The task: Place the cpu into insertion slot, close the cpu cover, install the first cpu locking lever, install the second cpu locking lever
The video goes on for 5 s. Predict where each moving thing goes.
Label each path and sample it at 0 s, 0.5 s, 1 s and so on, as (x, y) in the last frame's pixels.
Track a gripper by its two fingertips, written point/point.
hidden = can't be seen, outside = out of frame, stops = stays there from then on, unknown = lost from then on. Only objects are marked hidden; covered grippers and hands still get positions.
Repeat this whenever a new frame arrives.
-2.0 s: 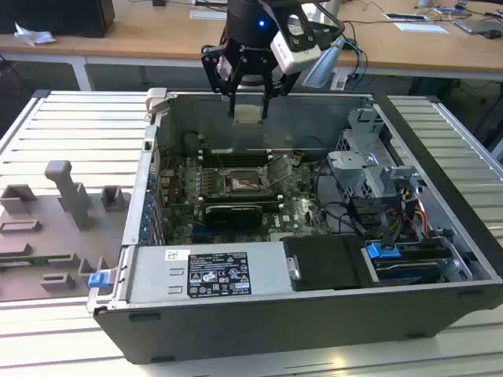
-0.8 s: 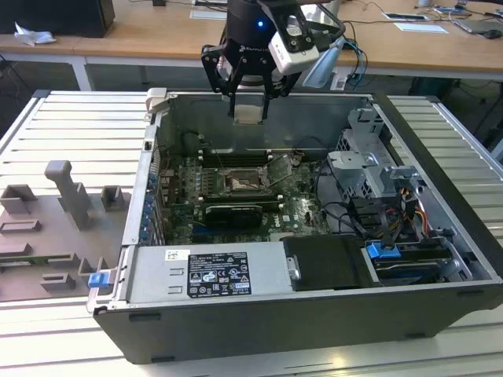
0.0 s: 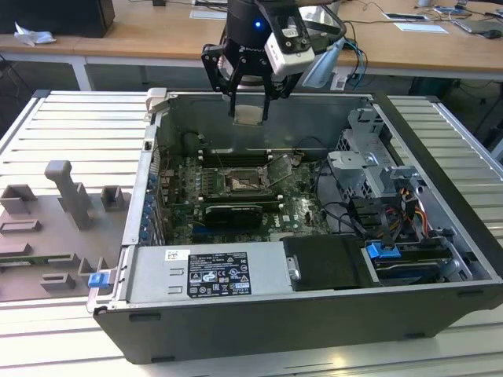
square silver CPU: (248, 115) (248, 115) (249, 115) (249, 115) (249, 116) (249, 116) (250, 117) (250, 118) (251, 122) stops
gripper: (262, 120)/(235, 118) (263, 121)/(236, 118) (263, 122)/(236, 118) (263, 122)/(236, 118) (264, 122)/(237, 118) (264, 123)/(237, 118) (264, 123)/(238, 118) (264, 125)/(239, 119) (265, 130)/(240, 122) (265, 133)/(241, 124) (265, 134)/(242, 124)

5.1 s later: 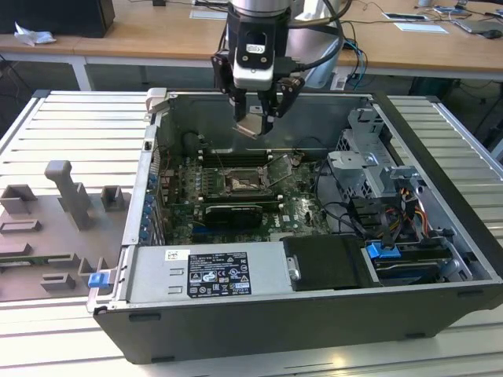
square silver CPU: (252, 126) (252, 126) (253, 126) (253, 127) (253, 128) (254, 130) (254, 132) (254, 134) (254, 137) (254, 143) (253, 148)
gripper: (265, 134)/(243, 124) (265, 135)/(243, 124) (265, 136)/(244, 124) (265, 137)/(245, 124) (265, 138)/(246, 125) (265, 140)/(247, 126) (264, 142)/(248, 128) (263, 145)/(250, 130) (263, 148)/(251, 132) (261, 154)/(252, 138) (260, 159)/(252, 143)

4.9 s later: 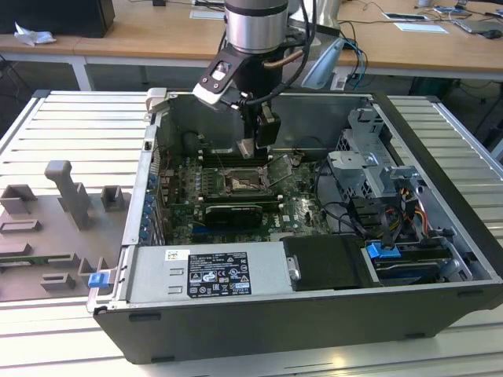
square silver CPU: (253, 147) (253, 151) (253, 155) (251, 159) (250, 162) (248, 163) (246, 167) (245, 170) (245, 172) (245, 175) (244, 177)
gripper: (260, 158)/(251, 142) (259, 163)/(252, 146) (257, 168)/(254, 151) (256, 170)/(253, 154) (252, 174)/(249, 157) (250, 175)/(247, 159) (247, 178)/(245, 162) (247, 182)/(244, 166) (246, 186)/(244, 170) stops

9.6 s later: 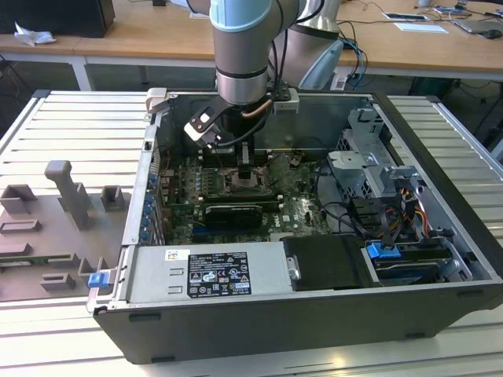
gripper: (246, 180)/(246, 179) (246, 179)/(246, 179) (249, 179)/(249, 179) (249, 175)/(249, 175) (250, 166)/(250, 166) (254, 165)/(254, 165) (255, 159)/(255, 159) (257, 160)/(257, 160) (265, 161)/(265, 160) (273, 161)/(272, 160) (277, 160)/(277, 160)

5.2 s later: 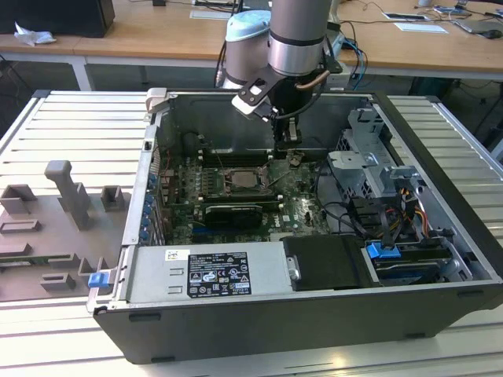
metal CPU cover frame: (278, 170) (278, 170) (278, 170) (278, 170) (278, 170) (277, 170) (275, 169) (270, 167) (265, 167) (259, 170) (254, 174)
gripper: (279, 160)/(279, 160) (285, 160)/(285, 160) (291, 160)/(291, 160) (296, 160)/(296, 160) (299, 161)/(299, 161) (299, 164)/(299, 164) (296, 164)/(296, 164) (290, 164)/(290, 164) (282, 164)/(282, 164) (274, 166)/(274, 165) (266, 167)/(266, 167)

